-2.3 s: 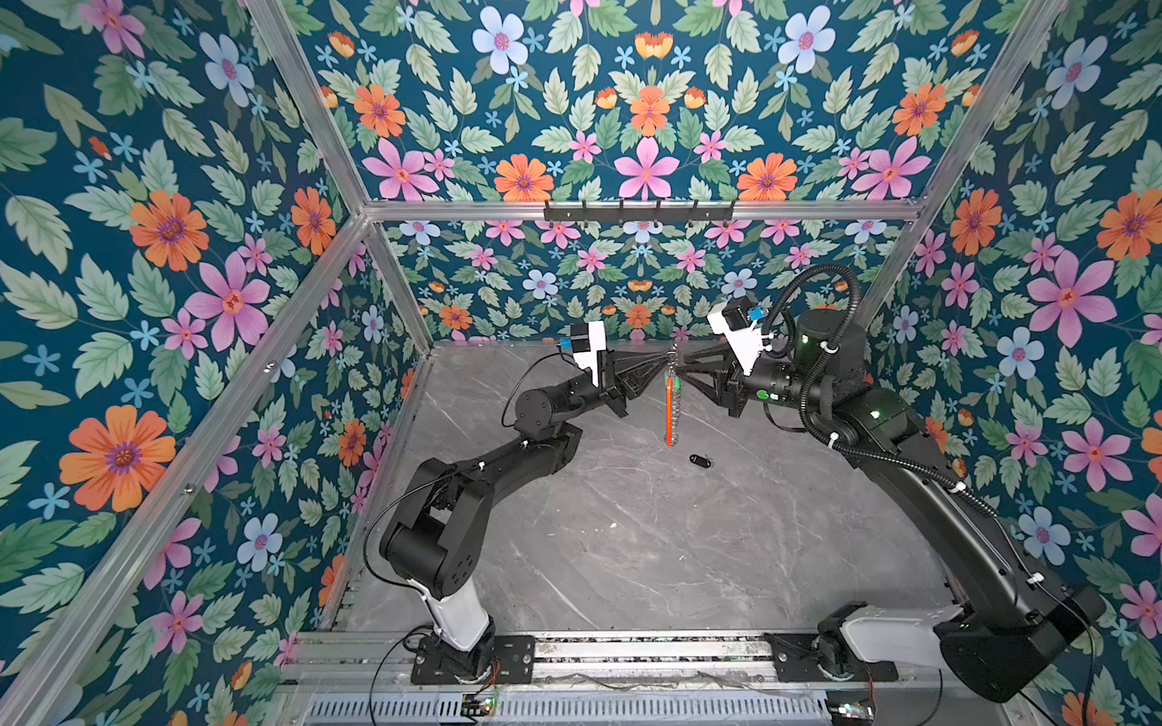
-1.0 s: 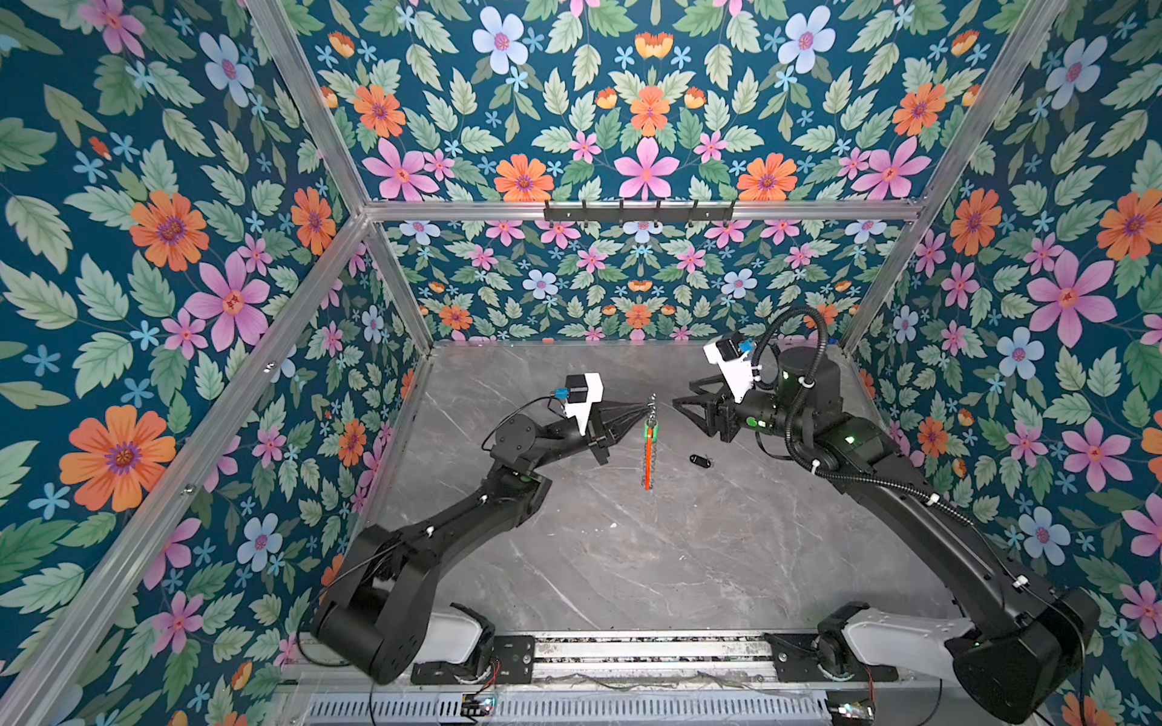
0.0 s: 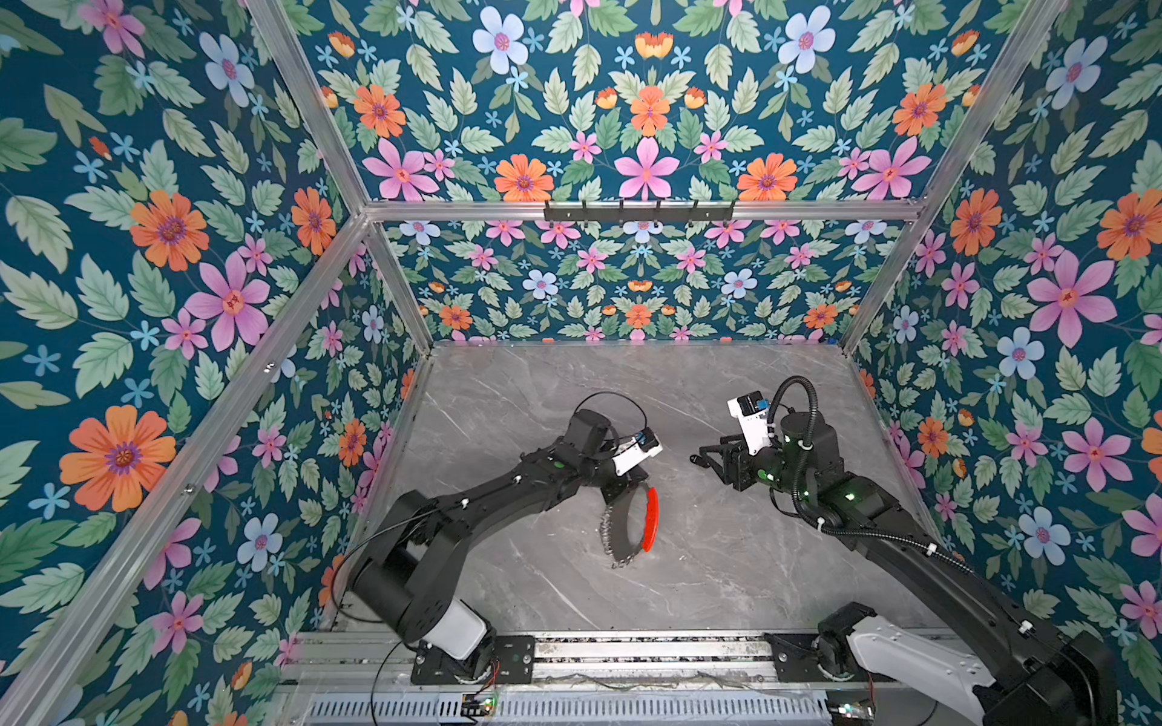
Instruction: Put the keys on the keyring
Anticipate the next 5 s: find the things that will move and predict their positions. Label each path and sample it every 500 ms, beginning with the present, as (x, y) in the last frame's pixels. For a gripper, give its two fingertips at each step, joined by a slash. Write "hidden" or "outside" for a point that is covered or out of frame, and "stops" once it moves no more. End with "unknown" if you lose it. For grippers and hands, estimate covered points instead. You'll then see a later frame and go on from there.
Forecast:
robot's left gripper: (648, 478)/(648, 478) (683, 491)/(684, 493) (621, 462)/(656, 488) (564, 438)/(603, 445) (608, 432)/(630, 443) (649, 457)/(658, 470) (669, 479)/(671, 487) stops
robot's right gripper: (701, 451)/(719, 442) (734, 463)/(755, 462) (694, 495)/(712, 496) (661, 514)/(678, 516) (676, 517)/(695, 519) (671, 518)/(688, 520) (735, 497)/(752, 504) stops

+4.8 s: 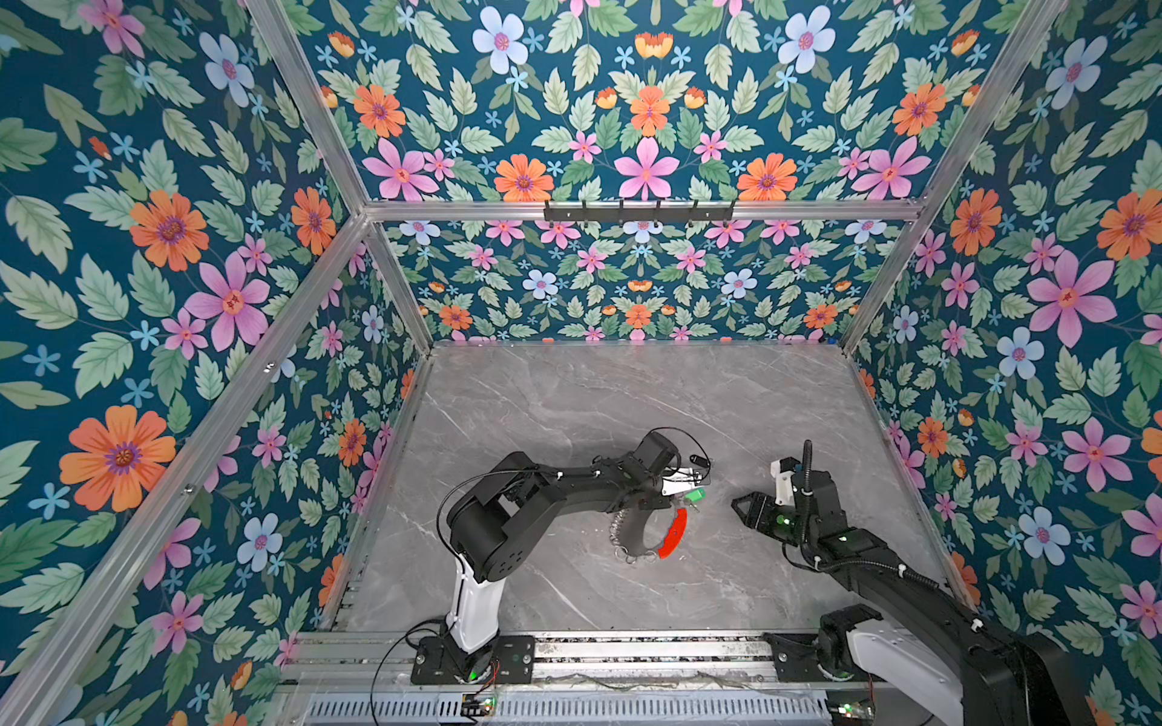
large metal keyring with red handle: (650, 519) (650, 517) (648, 515) (662, 490) (673, 462) (663, 431) (654, 434) (674, 410) (661, 406) (661, 410) (667, 396)
key with green tag: (690, 495) (690, 495) (690, 494) (690, 468) (691, 445) (670, 430) (670, 425) (679, 425) (657, 422) (667, 422) (685, 404)
robot's left gripper: (670, 481)/(671, 490) (669, 482)/(669, 484) (668, 475)/(668, 475) (676, 457)/(676, 457) (686, 414)/(686, 414) (678, 392)/(678, 392) (666, 381)/(666, 381) (664, 377)/(664, 377) (660, 372)/(660, 372) stops
robot's right gripper: (732, 504)/(749, 512) (733, 504)/(749, 512) (733, 496)/(749, 503) (733, 467)/(749, 473) (708, 416)/(721, 420) (676, 417)/(687, 420) (705, 376)/(712, 376) (675, 371)/(680, 368) (672, 374)/(676, 372) (676, 373)/(682, 369) (664, 370)/(668, 366)

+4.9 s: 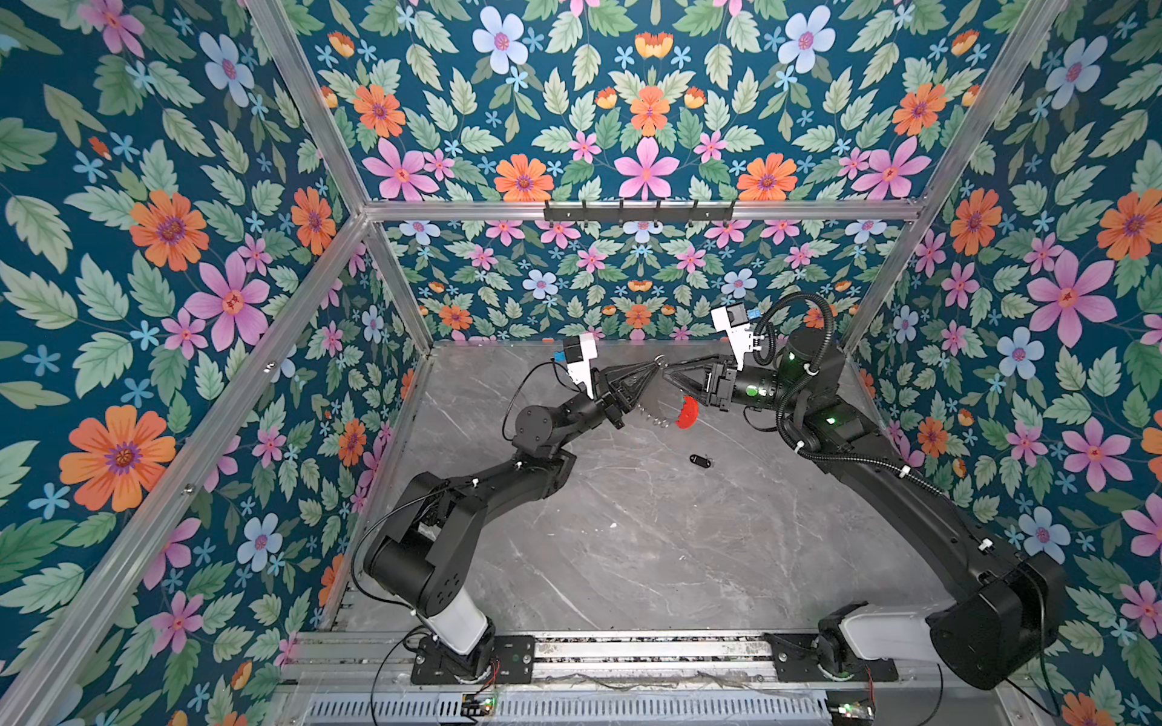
large metal keyring with red handle: (666, 396) (668, 396) (665, 407) (665, 409) (665, 409) (669, 439) (664, 449) (653, 436) (663, 435) (666, 427) (652, 404)
key with green tag: (685, 405) (686, 403) (680, 407) (671, 416) (663, 421) (678, 447) (678, 453) (653, 444) (668, 442) (682, 421) (661, 414)
robot's left gripper: (656, 365)/(656, 365) (657, 363)/(657, 363) (658, 362)/(658, 362) (658, 363)/(658, 363) (646, 363)/(652, 372) (657, 389)/(660, 398) (658, 391)/(662, 403) (662, 399)/(662, 401) (659, 402)/(659, 402) (654, 379)/(654, 379) (652, 374)/(652, 374)
robot's right gripper: (665, 372)/(668, 368) (665, 367)/(669, 363) (666, 364)/(668, 362) (668, 362)/(668, 362) (672, 373)/(672, 373) (671, 404)/(672, 404) (667, 407)/(668, 407) (664, 404)/(664, 404) (662, 410)/(673, 399) (680, 381)/(689, 379) (660, 387)/(664, 386)

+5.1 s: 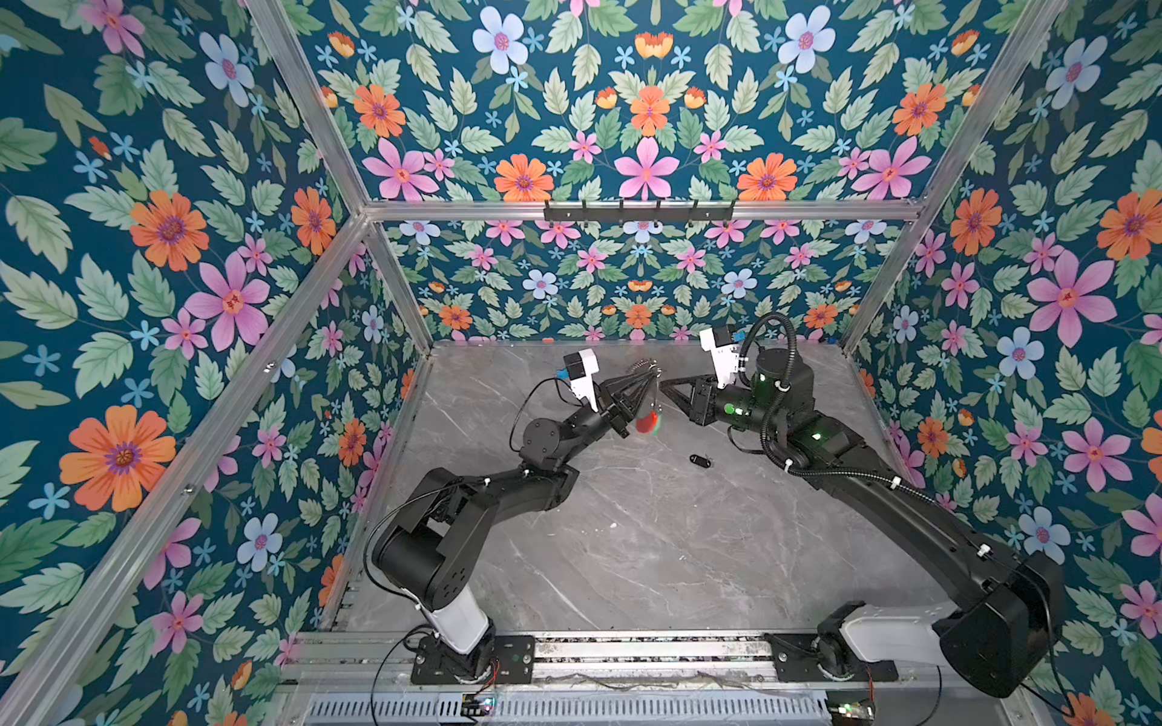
large metal keyring with red handle: (648, 399) (654, 399) (663, 405) (671, 415) (666, 427) (659, 432) (664, 436) (668, 436) (663, 406) (656, 390) (653, 381)
key with green tag: (655, 414) (657, 415) (666, 417) (684, 420) (673, 426) (651, 437) (666, 447) (680, 441) (673, 417) (667, 397) (660, 387)
robot's left gripper: (653, 373)/(653, 373) (660, 372)/(660, 372) (662, 372)/(662, 372) (662, 372)/(664, 374) (653, 374)/(657, 382) (664, 394)/(666, 403) (670, 399)/(670, 403) (672, 403)/(672, 403) (665, 372)/(665, 372) (652, 343)/(652, 343) (655, 332)/(655, 332)
robot's right gripper: (662, 385)/(665, 384) (670, 371)/(674, 369) (666, 369)/(666, 369) (669, 371)/(669, 371) (672, 391)/(672, 391) (673, 403)/(673, 403) (672, 403)/(673, 402) (674, 402)/(674, 401) (698, 385)/(706, 382) (662, 377)/(667, 374) (655, 377)/(661, 374)

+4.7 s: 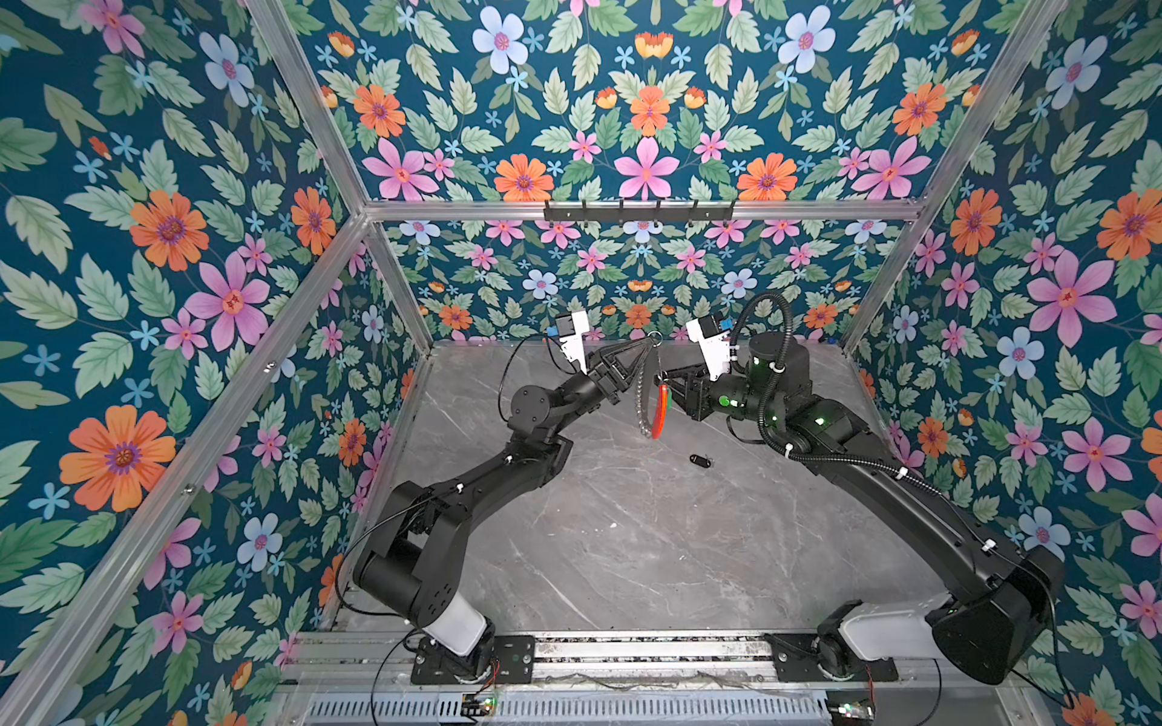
large metal keyring with red handle: (652, 388) (654, 376) (644, 379) (637, 384) (635, 394) (633, 404) (635, 410) (646, 404) (652, 396) (651, 398) (646, 410)
key with green tag: (665, 390) (658, 385) (648, 391) (645, 394) (650, 394) (648, 401) (649, 408) (659, 405) (663, 397) (662, 399) (659, 408)
key with black tag: (701, 461) (701, 461) (701, 461) (701, 461) (701, 461) (701, 461) (704, 465) (708, 467) (700, 457) (691, 460) (710, 484)
robot's left gripper: (652, 340)/(652, 340) (647, 327)/(647, 327) (643, 334)/(643, 334) (631, 344)/(631, 344) (624, 363)/(624, 363) (630, 367)/(630, 367) (633, 369)/(633, 369) (633, 369)/(633, 369) stops
robot's right gripper: (656, 379)/(661, 376) (655, 376)/(660, 374) (657, 377)/(662, 374) (724, 431)/(738, 433) (707, 447)/(720, 450) (705, 457)/(716, 460) (706, 461)/(715, 463) (712, 455)/(712, 455) (699, 451)/(699, 451) (693, 457)/(693, 457) (715, 473)/(715, 473)

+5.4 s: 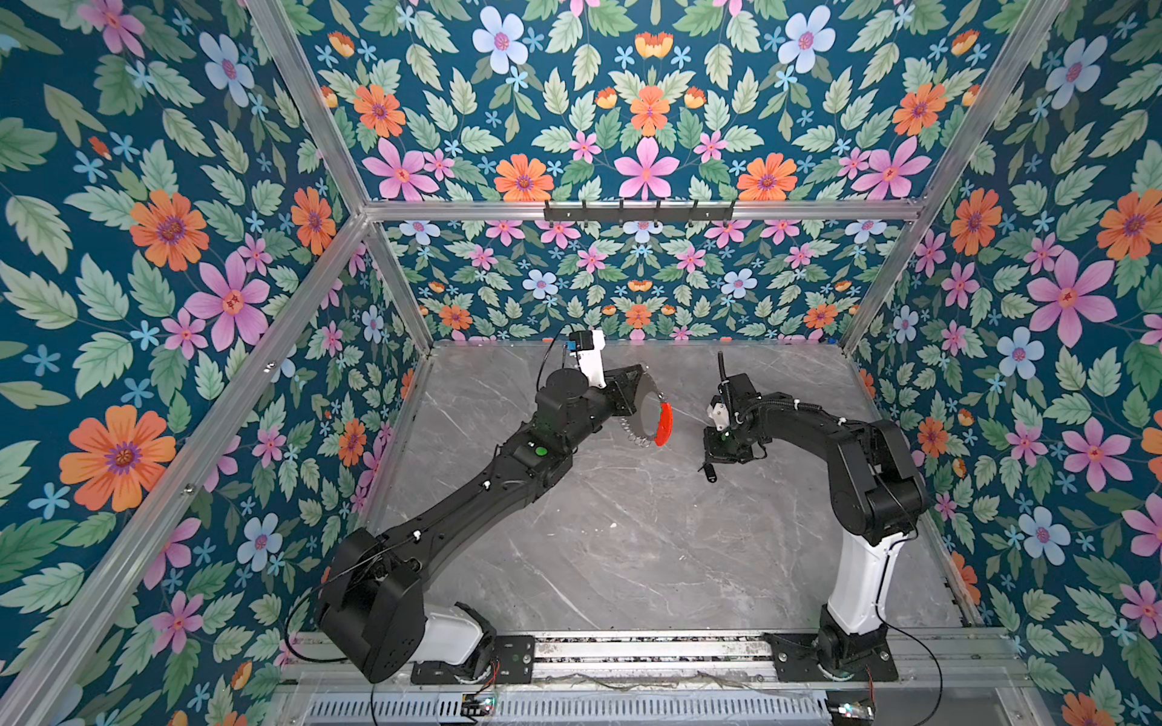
large metal keyring with red handle: (645, 410) (647, 407) (649, 404) (652, 403) (651, 405) (643, 410) (641, 411) (645, 408) (660, 413) (669, 412) (678, 409)
key with green tag: (661, 408) (666, 405) (664, 406) (665, 408) (665, 408) (660, 409) (662, 414) (670, 419) (670, 415) (677, 415) (685, 417)
key with black tag: (710, 472) (710, 472) (710, 472) (710, 472) (710, 472) (715, 456) (718, 430) (717, 407) (698, 394) (690, 387) (686, 382)
robot's left gripper: (642, 369)/(642, 369) (642, 369)/(642, 369) (642, 369)/(642, 369) (642, 370)/(642, 370) (643, 370)/(643, 370) (640, 376)/(640, 376) (646, 370)/(646, 370) (655, 366)/(655, 366) (666, 370)/(666, 370) (674, 373)/(674, 373) (676, 373)/(676, 373)
robot's right gripper: (708, 460)/(710, 460) (710, 461)/(718, 462) (712, 457)/(719, 461) (710, 458)/(716, 461) (710, 459)/(714, 462) (711, 457)/(712, 457) (730, 405)/(730, 405) (722, 395)/(722, 395) (705, 380)/(705, 380) (690, 370)/(690, 370) (689, 366)/(689, 366)

